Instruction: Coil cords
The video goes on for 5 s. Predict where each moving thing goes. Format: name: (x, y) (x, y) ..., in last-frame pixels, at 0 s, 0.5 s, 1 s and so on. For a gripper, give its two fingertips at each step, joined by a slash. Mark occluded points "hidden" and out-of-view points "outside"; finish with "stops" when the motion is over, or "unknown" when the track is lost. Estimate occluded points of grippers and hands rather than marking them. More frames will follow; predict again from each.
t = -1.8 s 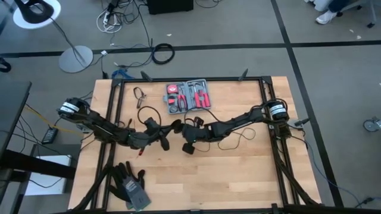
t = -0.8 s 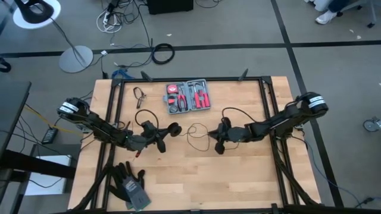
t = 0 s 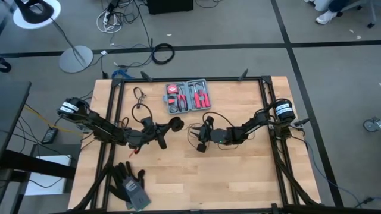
black spool: (176, 124) (177, 125) (177, 126) (178, 129) (180, 133) (181, 125) (183, 121) (184, 118) (181, 119) stops
robot's left gripper: (172, 124)/(172, 124) (172, 125)/(172, 125) (173, 126)/(173, 126) (173, 126)/(173, 126) (175, 132)/(175, 132) (177, 125)/(177, 125) (179, 120)/(179, 120) (181, 118)/(181, 118) (175, 120)/(175, 120) stops
robot's right gripper: (191, 131)/(192, 128) (192, 134)/(193, 131) (194, 130)/(195, 126) (194, 128)/(195, 128) (195, 122)/(195, 122) (187, 120)/(187, 120) (179, 128)/(179, 128) (190, 135)/(190, 134) (195, 143)/(196, 141) (187, 141)/(188, 137) (187, 137)/(187, 136)

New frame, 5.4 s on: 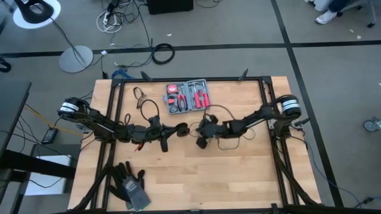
black spool: (182, 130) (182, 131) (183, 125) (184, 121) (179, 122) (177, 121) (177, 121) (177, 120) (177, 120) stops
robot's left gripper: (178, 129)/(178, 129) (178, 131)/(178, 131) (179, 125)/(179, 125) (180, 120)/(180, 120) (175, 122)/(175, 122) stops
robot's right gripper: (196, 130)/(196, 130) (202, 118)/(202, 118) (189, 119)/(189, 119) (184, 132)/(184, 132) (188, 137)/(188, 135) (194, 137)/(195, 136) (189, 136)/(190, 132) (187, 137)/(189, 132) (197, 132)/(199, 128) (195, 141)/(196, 137) (190, 145)/(191, 141)

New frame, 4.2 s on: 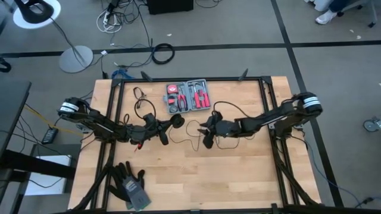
black spool: (177, 121) (178, 122) (179, 123) (180, 125) (179, 128) (183, 127) (183, 122) (185, 122) (186, 127) (178, 127) (178, 129)
thin black cord: (210, 136) (211, 135) (213, 134) (214, 133) (217, 131) (220, 131) (220, 132) (220, 132) (217, 130) stops
robot's left gripper: (173, 121)/(173, 121) (173, 121)/(173, 121) (173, 121)/(173, 121) (176, 125)/(176, 125) (175, 128)/(175, 128) (179, 126)/(179, 126) (181, 122)/(181, 122) (181, 122)/(181, 122) (181, 126)/(181, 126) (173, 126)/(173, 127) (174, 129)/(174, 129)
robot's right gripper: (198, 130)/(200, 126) (191, 147)/(191, 143) (190, 142)/(190, 142) (196, 128)/(196, 128) (204, 113)/(204, 113) (189, 116)/(189, 116) (179, 129)/(179, 129) (187, 137)/(187, 136) (192, 132)/(193, 131) (193, 131)/(193, 131) (195, 127)/(195, 126)

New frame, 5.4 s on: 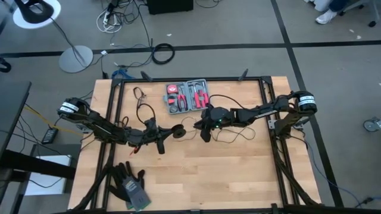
robot's right gripper: (194, 127)/(194, 125) (197, 134)/(197, 132) (190, 141)/(190, 139) (188, 140)/(188, 140) (187, 147)/(187, 145) (186, 142)/(186, 139) (189, 138)/(189, 138) (188, 138)/(188, 137) (187, 141)/(187, 138) (182, 139)/(182, 137) (184, 139)/(185, 137)

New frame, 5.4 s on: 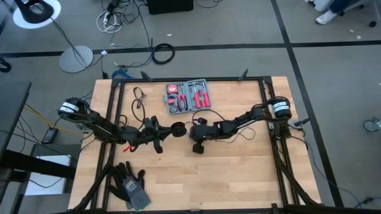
black spool: (179, 129) (179, 133) (183, 125) (184, 122) (182, 122) (178, 124) stops
robot's left gripper: (174, 129)/(174, 129) (175, 131)/(175, 131) (178, 125)/(178, 125) (180, 121)/(180, 121) (178, 123)/(178, 123) (174, 124)/(174, 124) stops
robot's right gripper: (189, 136)/(189, 136) (199, 123)/(199, 123) (187, 122)/(187, 122) (179, 133)/(179, 133) (185, 134)/(185, 133) (187, 134)/(187, 134) (193, 133)/(193, 132) (195, 132)/(196, 129) (198, 132)/(200, 127) (197, 136)/(198, 131) (196, 132)/(196, 132)

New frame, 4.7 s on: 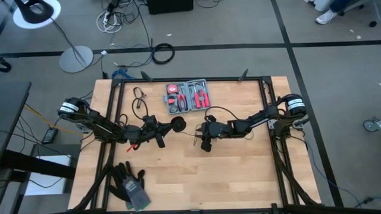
black spool: (178, 124) (178, 124) (181, 130) (183, 130) (185, 126) (186, 123) (183, 123) (181, 121) (181, 120) (181, 123) (180, 126)
robot's left gripper: (174, 124)/(174, 124) (174, 124)/(174, 124) (176, 129)/(176, 129) (181, 127)/(181, 127) (182, 123)/(182, 123) (184, 123)/(184, 123) (178, 123)/(178, 123) (176, 120)/(176, 120) (178, 119)/(178, 119) (180, 125)/(180, 125) (175, 127)/(175, 127)
robot's right gripper: (195, 136)/(197, 131) (198, 132)/(198, 132) (205, 126)/(205, 126) (198, 113)/(198, 113) (200, 113)/(200, 113) (211, 112)/(211, 112) (204, 121)/(204, 121) (189, 124)/(189, 124) (182, 133)/(182, 133) (190, 128)/(190, 128) (190, 132)/(191, 131)

